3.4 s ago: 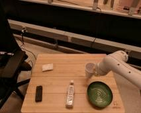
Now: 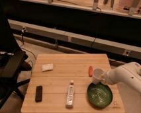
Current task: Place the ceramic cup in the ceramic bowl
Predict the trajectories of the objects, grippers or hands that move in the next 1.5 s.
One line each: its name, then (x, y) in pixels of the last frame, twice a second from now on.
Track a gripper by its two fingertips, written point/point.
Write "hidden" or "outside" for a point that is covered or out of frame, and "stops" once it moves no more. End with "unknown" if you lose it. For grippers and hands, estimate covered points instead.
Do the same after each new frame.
robot's right gripper: (102, 81)/(101, 80) (103, 83)/(102, 82) (102, 82)/(102, 81) (105, 86)/(101, 79)

